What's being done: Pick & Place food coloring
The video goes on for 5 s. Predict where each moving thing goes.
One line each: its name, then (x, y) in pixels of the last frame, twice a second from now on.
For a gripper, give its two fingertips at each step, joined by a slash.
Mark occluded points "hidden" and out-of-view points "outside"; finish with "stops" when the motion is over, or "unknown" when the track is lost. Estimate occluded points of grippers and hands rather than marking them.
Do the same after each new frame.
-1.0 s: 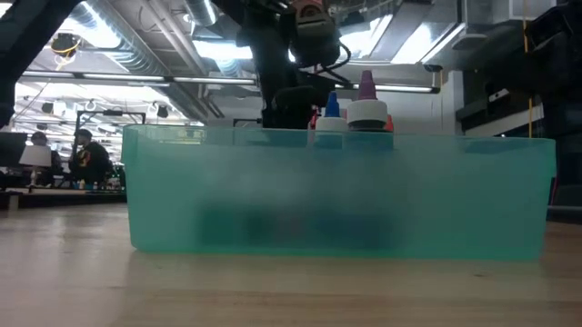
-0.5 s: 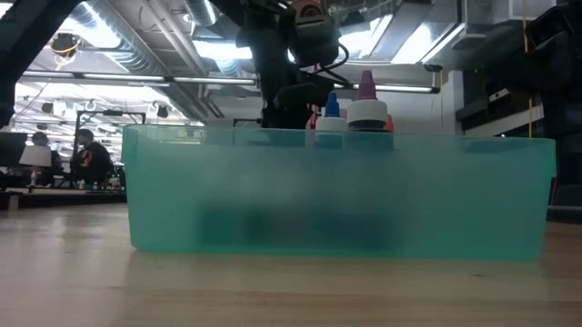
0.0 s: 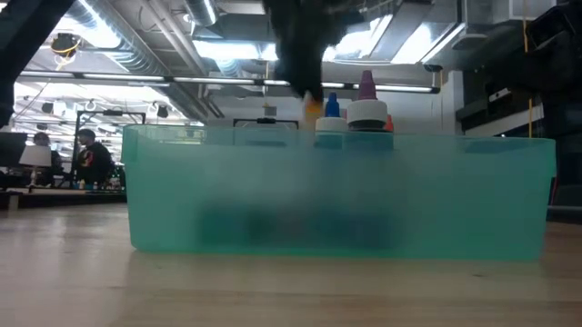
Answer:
yellow food coloring bottle: (313, 124) (354, 70) (395, 15) (406, 63) (409, 138) (412, 168) stops
robot's left gripper: (314, 115)/(318, 111) outside outside (401, 40)/(407, 24) (408, 101)/(414, 93) (413, 144)/(420, 140) (410, 148)/(422, 142) (397, 95)/(408, 79) outside outside (163, 47)/(163, 47)

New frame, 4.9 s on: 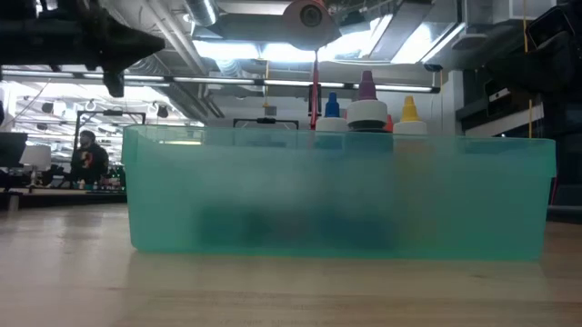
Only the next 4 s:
robot's left gripper: (167, 42)/(167, 42) (147, 81)/(147, 81) (149, 88)/(149, 88) stops

